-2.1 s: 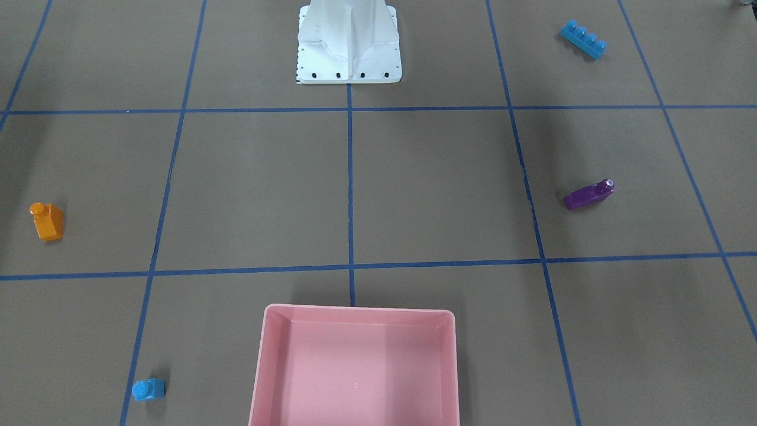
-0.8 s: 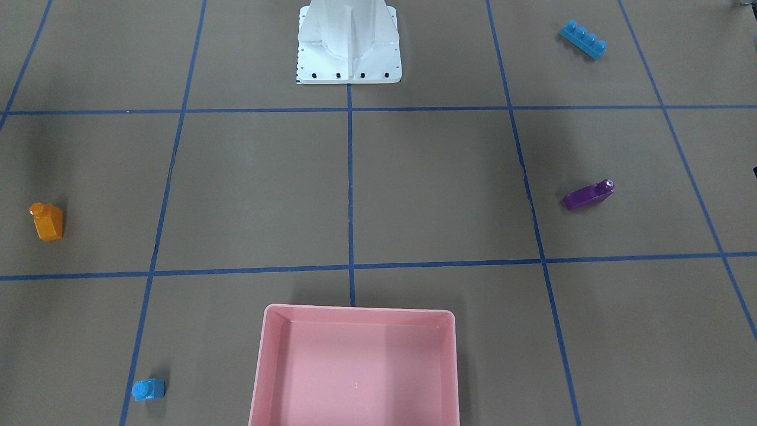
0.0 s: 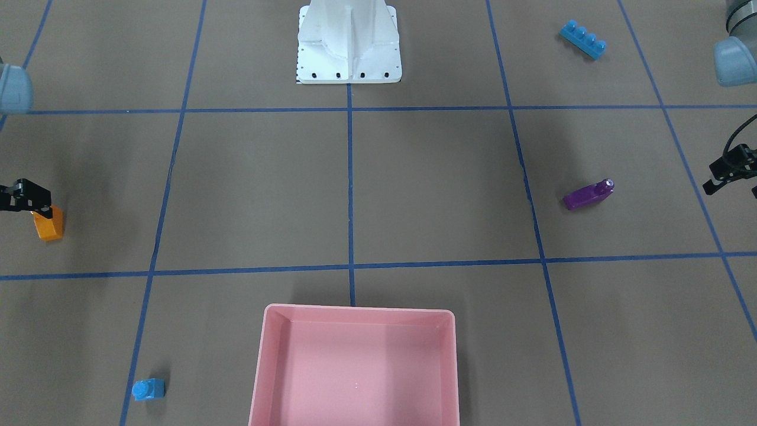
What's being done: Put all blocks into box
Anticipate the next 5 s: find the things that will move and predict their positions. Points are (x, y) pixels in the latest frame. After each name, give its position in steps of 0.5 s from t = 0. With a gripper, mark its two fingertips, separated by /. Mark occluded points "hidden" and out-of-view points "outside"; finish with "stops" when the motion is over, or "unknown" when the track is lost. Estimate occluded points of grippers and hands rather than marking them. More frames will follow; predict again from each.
orange block: (47, 221) (47, 221) (47, 221) (45, 219) (40, 216) (35, 212) (57, 220) (90, 233) (123, 246) (160, 259) (199, 271)
robot's left gripper: (753, 196)/(708, 192) (750, 197)/(705, 193) (750, 198)/(705, 193) (750, 199)/(704, 193) (729, 202)/(683, 195) (685, 205)/(638, 190) (659, 199)/(617, 176) (626, 193)/(592, 166) (611, 200)/(579, 173) (607, 204)/(576, 178) (600, 204)/(570, 179)
robot's right gripper: (45, 213)/outside (58, 216)/(8, 229) (68, 213)/(21, 224) (68, 212)/(29, 221) (57, 216)/(39, 220) (44, 208)/(26, 211) (55, 201)/(35, 203) (93, 215)/(73, 214) (139, 240)/(118, 239) (194, 253)/(173, 251) (233, 263)/(212, 261)

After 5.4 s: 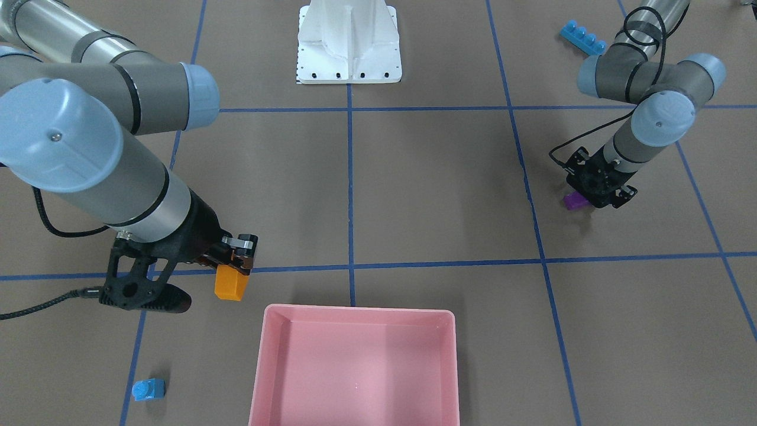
orange block: (232, 280) (261, 314) (290, 347) (313, 358) (330, 349) stops
purple block: (588, 194) (586, 181) (583, 169) (570, 170) (543, 192) (496, 266) (449, 341) (427, 371) (421, 371) (413, 370) (406, 368)
robot's left gripper: (591, 201)/(573, 185) (585, 191)/(573, 182) (585, 172)/(571, 163) (580, 169)/(564, 160) (544, 189)/(524, 183) (484, 288)/(464, 283) (451, 350)/(429, 346) (432, 365)/(411, 363) (427, 365)/(406, 362) (424, 363)/(403, 360) (424, 362)/(395, 358)
robot's right gripper: (259, 282)/(238, 280) (282, 313)/(262, 312) (310, 347)/(290, 347) (329, 359)/(289, 361) (305, 364)/(243, 366) (211, 377)/(146, 386) (168, 390)/(101, 398) (157, 404)/(94, 413) (171, 389)/(113, 398) (165, 389)/(110, 396) (154, 395)/(133, 398)

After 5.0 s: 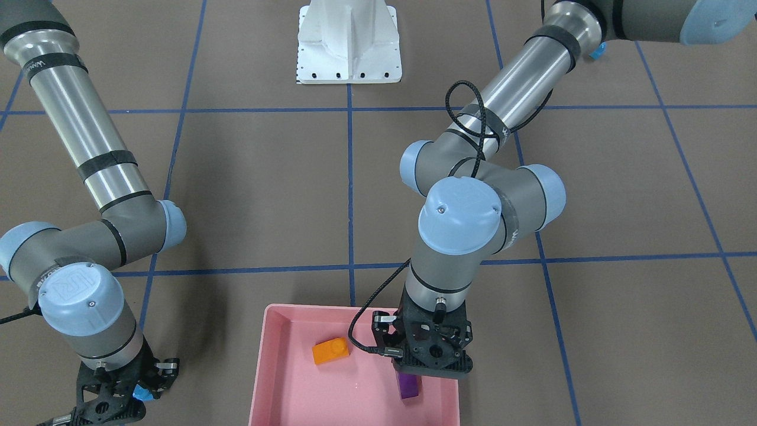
small blue block: (145, 391) (148, 395) (166, 397) (219, 395) (277, 388) (325, 378) (342, 367) stops
robot's left gripper: (424, 362)/(395, 358) (425, 339)/(367, 334) (483, 298)/(420, 289) (604, 238)/(545, 226) (667, 173)/(612, 167) (693, 123)/(645, 133) (694, 108)/(660, 122) (644, 93)/(619, 109) (641, 70)/(615, 86) (621, 62)/(596, 77) (615, 54)/(590, 68)
robot's right gripper: (154, 395)/(133, 398) (150, 400)/(128, 404) (186, 400)/(162, 403) (257, 400)/(232, 403) (304, 399)/(281, 403) (330, 388)/(303, 391) (349, 374)/(288, 379) (287, 337)/(223, 339) (150, 281)/(82, 290) (56, 243)/outside (9, 223)/outside

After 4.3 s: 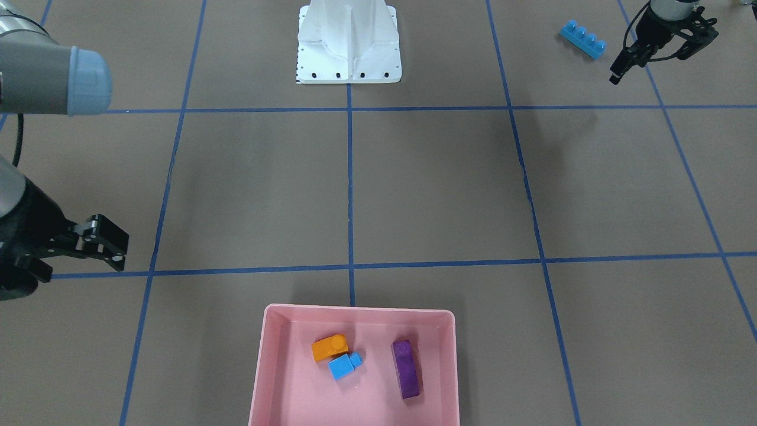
robot's left gripper: (628, 66)/(603, 81) (618, 56)/(593, 71) (608, 50)/(583, 64) (607, 44)/(581, 58) (602, 40)/(577, 54) (602, 38)/(576, 52) (599, 36)/(574, 49) (598, 38)/(575, 50) (595, 40)/(576, 49) (591, 43)/(581, 47) (587, 42)/(579, 46)
robot's right gripper: (86, 253)/(18, 265) (23, 231)/outside outside outside outside outside outside outside outside outside outside

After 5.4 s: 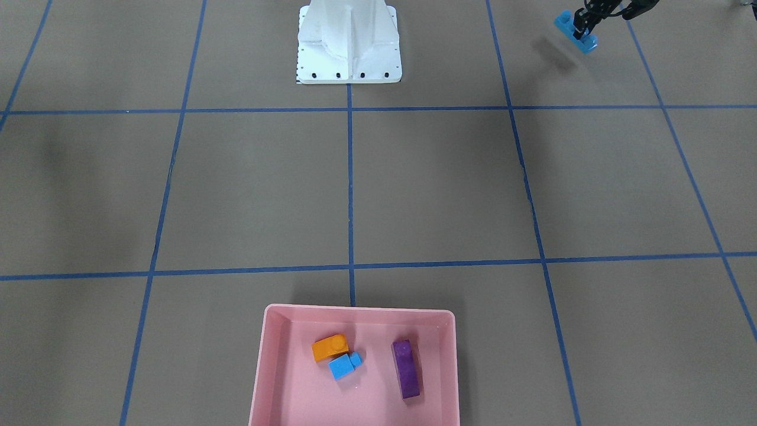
long blue studded block: (576, 32) (563, 25) (543, 22) (519, 21) (495, 20) (482, 24) (480, 31) (477, 38) (468, 49) (458, 59) (447, 74)
robot's left gripper: (582, 35)/(574, 39) (570, 29)/(563, 33) (554, 23)/(548, 27) (536, 21)/(530, 24) (503, 25)/(499, 27) (479, 27)/(476, 28) (481, 38)/(479, 39) (485, 44)/(483, 45) (481, 49)/(480, 49) (469, 58)/(469, 56) (454, 83)/(454, 80)

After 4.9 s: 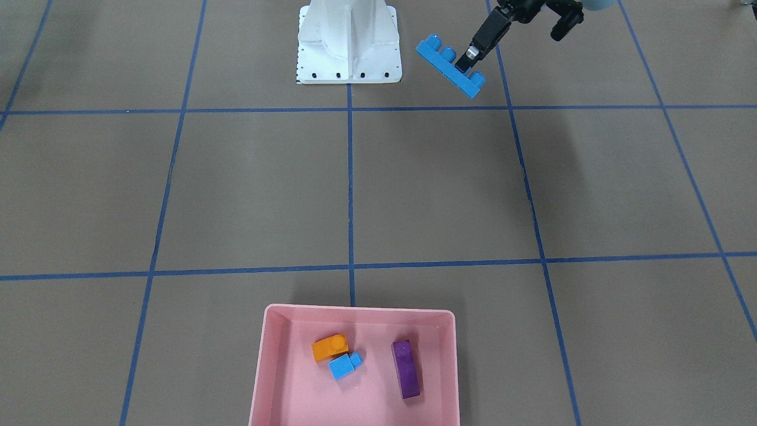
long blue studded block: (451, 66) (438, 98) (424, 131) (410, 171) (396, 217) (381, 264) (374, 299) (366, 334) (361, 361) stops
robot's left gripper: (458, 76)/(458, 72) (432, 112)/(431, 108) (426, 144)/(425, 142) (421, 173)/(419, 172) (409, 222)/(406, 224) (393, 266)/(390, 270) (367, 312)/(364, 319) (377, 334)/(375, 342) (386, 324)/(381, 349) (402, 339)/(397, 367) (458, 362)/(440, 396)

